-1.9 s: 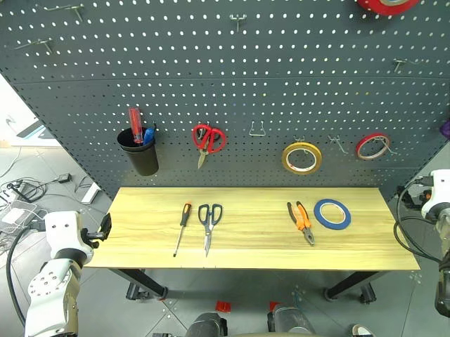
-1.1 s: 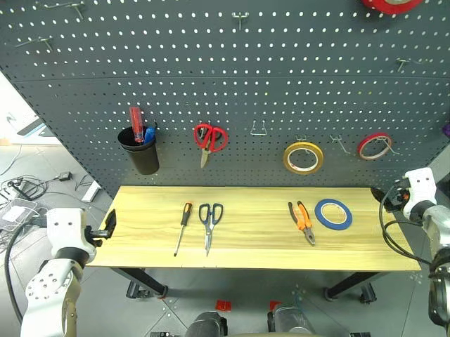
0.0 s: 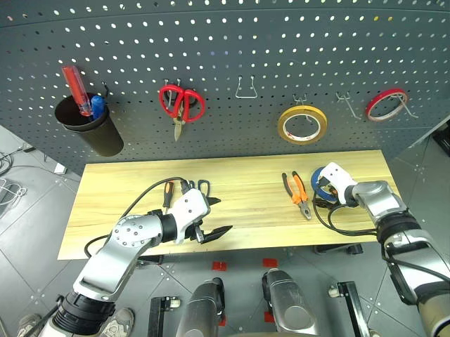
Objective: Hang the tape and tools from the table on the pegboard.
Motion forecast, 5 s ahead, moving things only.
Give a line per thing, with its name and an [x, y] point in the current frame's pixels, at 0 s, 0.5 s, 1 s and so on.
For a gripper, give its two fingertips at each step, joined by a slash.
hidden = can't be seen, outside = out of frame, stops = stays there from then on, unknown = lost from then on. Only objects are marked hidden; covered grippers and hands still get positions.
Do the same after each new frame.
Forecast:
blue tape roll: [330, 185] [328, 180] [337, 144] [347, 107] [333, 106] [309, 106] [303, 105] [298, 105] [294, 107] [299, 107] [310, 107]
orange-handled pliers: [297, 194] [294, 192] [289, 191] [284, 189] [280, 187] [278, 187] [274, 187] [271, 186] [268, 188] [242, 157] [205, 53]
blue-handled scissors: [196, 204] [193, 204] [189, 207] [185, 211] [181, 212] [179, 212] [175, 213] [173, 214] [172, 216] [173, 215] [178, 211]
black and orange screwdriver: [166, 207] [164, 207] [159, 210] [153, 213] [148, 216] [147, 216] [144, 220] [141, 223] [141, 224] [142, 223] [148, 218]
left gripper: [233, 226]/[221, 200] [245, 232]/[235, 204] [249, 203]/[234, 176] [253, 173]/[233, 148] [253, 173]/[235, 147] [252, 176]/[232, 150] [206, 219]/[196, 193] [198, 230]/[190, 204] [206, 225]/[194, 199] [191, 195]/[168, 177] [184, 165]/[154, 151]
right gripper: [313, 201]/[329, 183] [325, 199]/[330, 190] [325, 166]/[332, 158] [325, 133]/[333, 126] [314, 128]/[322, 121] [293, 143]/[320, 126] [268, 178]/[294, 169] [262, 190]/[284, 183] [264, 193]/[274, 188] [240, 167]/[250, 161] [201, 69]/[216, 62]

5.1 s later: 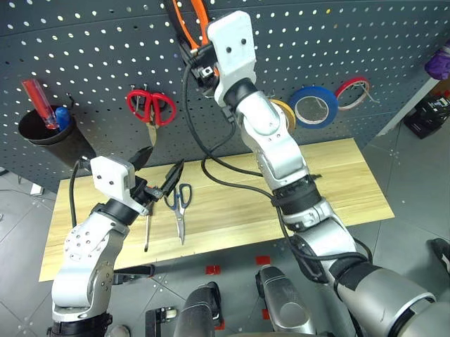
blue tape roll: [313, 107] [333, 104] [354, 103] [354, 103] [352, 102] [351, 101] [345, 100] stops
orange-handled pliers: [198, 29] [189, 28] [217, 10] [240, 38] [243, 44] [246, 50] [244, 54] stops
blue-handled scissors: [179, 210] [186, 201] [195, 193] [196, 192] [194, 192] [193, 192] [190, 193] [185, 188] [193, 186] [193, 139] [178, 119]
black and orange screwdriver: [149, 217] [156, 207] [164, 196] [164, 195] [163, 195] [161, 196] [158, 197] stops
left gripper: [184, 159]/[153, 146] [192, 142]/[160, 130] [195, 145]/[164, 133] [214, 142]/[186, 127] [209, 163]/[179, 153] [203, 183]/[172, 179] [201, 199]/[171, 199] [191, 198]/[177, 198] [194, 198]/[188, 198] [193, 158]/[187, 155] [179, 141]/[172, 138]
right gripper: [193, 46]/[209, 39] [184, 46]/[200, 39] [210, 28]/[226, 21] [228, 51]/[262, 29] [223, 113]/[249, 87] [219, 175]/[236, 144] [216, 230]/[225, 195] [219, 219]/[230, 186] [225, 199]/[239, 167] [234, 163]/[251, 125] [234, 150]/[253, 111]

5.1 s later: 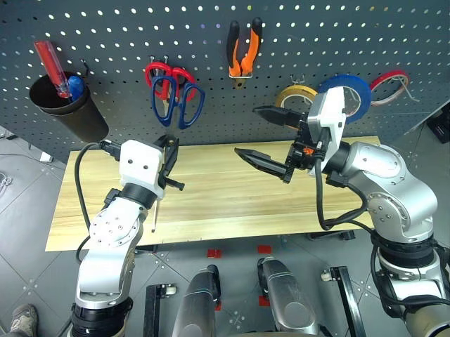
blue tape roll: [344, 99] [340, 98] [337, 98] [340, 98] [340, 98] [341, 98] [341, 99] [342, 101] [338, 104] [327, 116] [316, 128]
orange-handled pliers: [243, 54] [240, 53] [238, 53] [241, 53] [240, 53] [240, 53] [242, 54] [244, 56] [243, 60] [239, 78] [234, 95]
blue-handled scissors: [174, 117] [167, 107] [168, 98] [170, 99] [170, 99] [169, 99] [171, 100] [172, 100] [173, 103] [175, 117] [177, 131]
black and orange screwdriver: [157, 198] [155, 199] [155, 199] [158, 196] [160, 194] [161, 192] hidden hidden hidden hidden [95, 117]
left gripper: [176, 138]/[169, 136] [171, 127]/[165, 125] [156, 184]/[122, 184] [155, 182]/[129, 182] [163, 181]/[146, 180] [155, 167]/[148, 166] [108, 103]/[100, 103] [62, 39]/[52, 39] [49, 13]/[34, 13] [95, 75]/[69, 75] [141, 138]/[103, 138]
right gripper: [234, 149]/[252, 110] [229, 147]/[247, 107] [219, 183]/[236, 154] [209, 189]/[226, 160] [202, 191]/[219, 161] [196, 189]/[214, 157] [189, 172]/[207, 135] [181, 155]/[201, 112] [180, 144]/[201, 102] [205, 150]/[230, 119] [230, 155]/[258, 136]

